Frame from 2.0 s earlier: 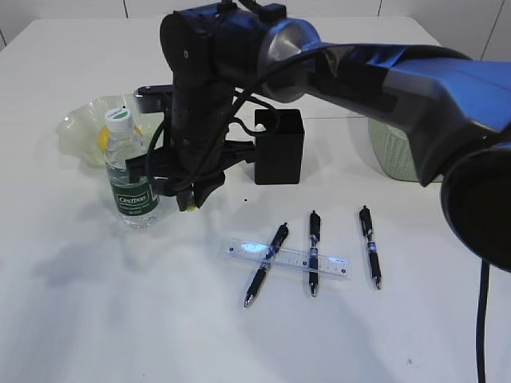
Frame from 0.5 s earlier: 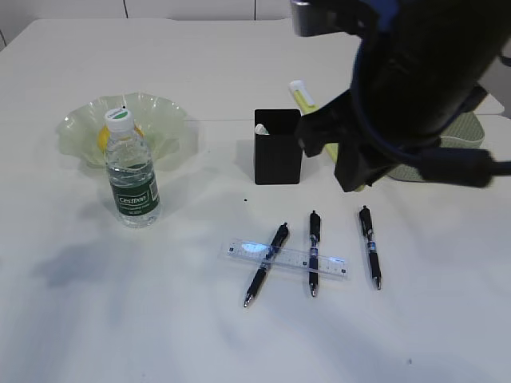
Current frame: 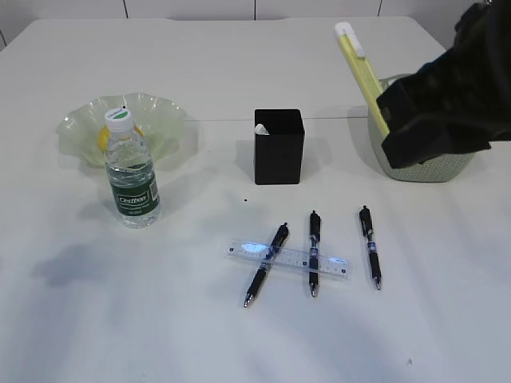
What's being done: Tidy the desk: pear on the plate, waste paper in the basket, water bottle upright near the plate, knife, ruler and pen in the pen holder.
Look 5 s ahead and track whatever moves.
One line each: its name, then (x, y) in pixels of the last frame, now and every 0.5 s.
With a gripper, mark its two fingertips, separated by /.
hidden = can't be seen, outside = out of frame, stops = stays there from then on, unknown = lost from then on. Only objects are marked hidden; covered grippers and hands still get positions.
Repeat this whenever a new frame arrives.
yellow utility knife: (370, 92) (284, 82) (249, 78) (248, 82) (248, 82) (246, 72) stops
robot's left gripper: outside outside outside outside (11, 168)/(50, 165) outside/(27, 112) (5, 72)/(40, 64) (64, 70)/(93, 61) (146, 53)/(170, 25) (171, 24)/outside (215, 61)/(241, 24)
robot's right gripper: (399, 160)/(414, 155) (313, 146)/(326, 142) (277, 148)/(289, 143) (276, 151)/(288, 146) (276, 151)/(288, 146) (272, 141)/(284, 136) stops

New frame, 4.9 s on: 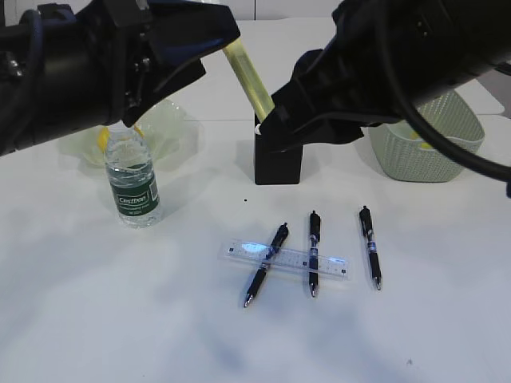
yellow utility knife: (245, 69) (245, 69) (245, 69) (245, 69) (246, 67) (246, 69) (248, 78) (247, 90) (245, 84) (269, 71) (268, 79)
robot's left gripper: (208, 59)/(236, 23) (228, 60)/(254, 22) (238, 54)/(255, 29) (243, 46)/(249, 38) (245, 45)/(249, 38) (246, 39)/(250, 32) (248, 48)/(252, 42) (248, 70)/(252, 65) (247, 67)/(252, 63) (278, 49)/(284, 47) (270, 66)/(275, 64)
robot's right gripper: (271, 138)/(282, 133) (271, 138)/(282, 133) (271, 138)/(282, 133) (271, 138)/(282, 133) (272, 138)/(284, 132) (264, 143)/(294, 128) (267, 144)/(310, 121) (331, 152)/(381, 123) (392, 173)/(450, 148) (424, 175)/(482, 146) (464, 150)/outside

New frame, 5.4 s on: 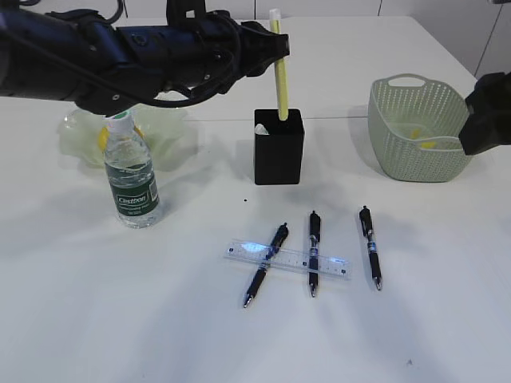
yellow utility knife: (279, 65) (279, 73) (281, 82) (285, 103) (287, 129) (290, 135) stops
robot's left gripper: (285, 51)/(290, 50) (283, 60)/(287, 60) (289, 69)/(294, 69) (293, 93)/(297, 93) (293, 109)/(300, 110) (289, 105)/(305, 109) (265, 53)/(284, 56) (186, 29)/(207, 29) (76, 29)/(102, 26) (30, 123)/(55, 118) (15, 167)/(40, 165)
robot's right gripper: (473, 144)/outside (465, 157)/outside (465, 158)/outside (464, 158)/outside (465, 158)/outside (465, 158)/outside (465, 158)/outside (464, 158)/outside (465, 158)/outside (465, 159)/outside (448, 176)/(496, 156)

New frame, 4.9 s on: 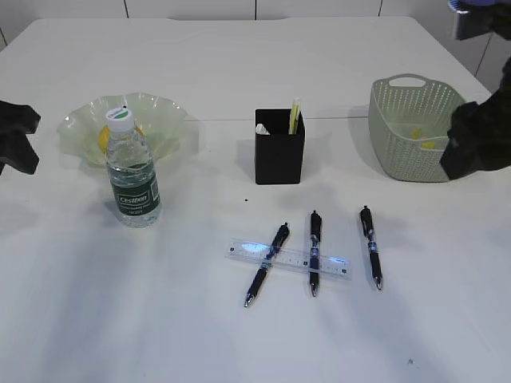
robot's left gripper: (14, 169)/(40, 168) (11, 207)/(41, 204) (8, 243)/(38, 239) (43, 238)/(78, 232) (36, 247)/(73, 243) outside/(11, 232) outside/(8, 236) outside/(9, 235) outside/(10, 231) stops
robot's right gripper: (458, 167)/(508, 147) (431, 161)/(477, 141) (359, 184)/(388, 153) (319, 205)/(341, 172) (310, 226)/(329, 194) (305, 235)/(322, 203) (291, 256)/(299, 219) (286, 266)/(293, 230) (285, 273)/(292, 237) (285, 281)/(291, 245) (285, 276)/(290, 249)

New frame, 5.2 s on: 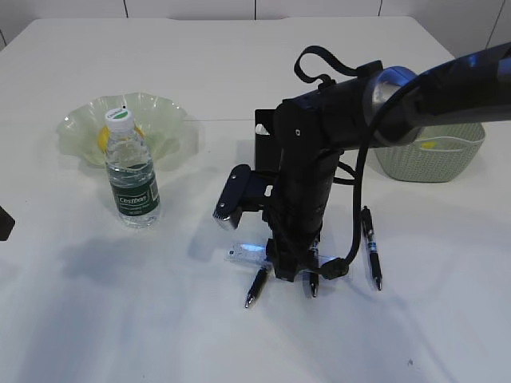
clear plastic ruler: (289, 261) (289, 262) (289, 262) (289, 262) (287, 248) (284, 203) (278, 146) (265, 77) (263, 71) (266, 79) (266, 86)
robot's right gripper: (285, 275)/(290, 250) (287, 272)/(290, 252) (287, 277)/(291, 252) (288, 276)/(291, 257) (288, 272)/(292, 253) (280, 218)/(289, 201) (274, 162)/(288, 149) (259, 91)/(274, 79) (254, 74)/(271, 64) (256, 83)/(273, 77) (256, 87)/(273, 81)

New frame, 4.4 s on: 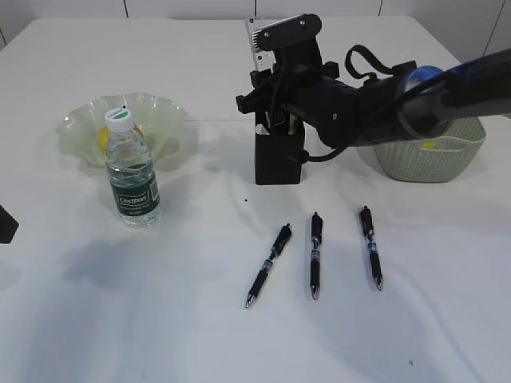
clear plastic ruler: (266, 78) (266, 85) (272, 93) (273, 109) (275, 115) (277, 119) (279, 124) stops
robot's right gripper: (256, 81)/(273, 75) (256, 88)/(273, 82) (263, 94)/(280, 89) (262, 100)/(281, 96) (262, 101)/(281, 97) (255, 67)/(286, 61) (258, 43)/(294, 36) (303, 124)/(341, 114) (371, 174)/(408, 159) (385, 205)/(424, 203) (370, 209)/(408, 211)

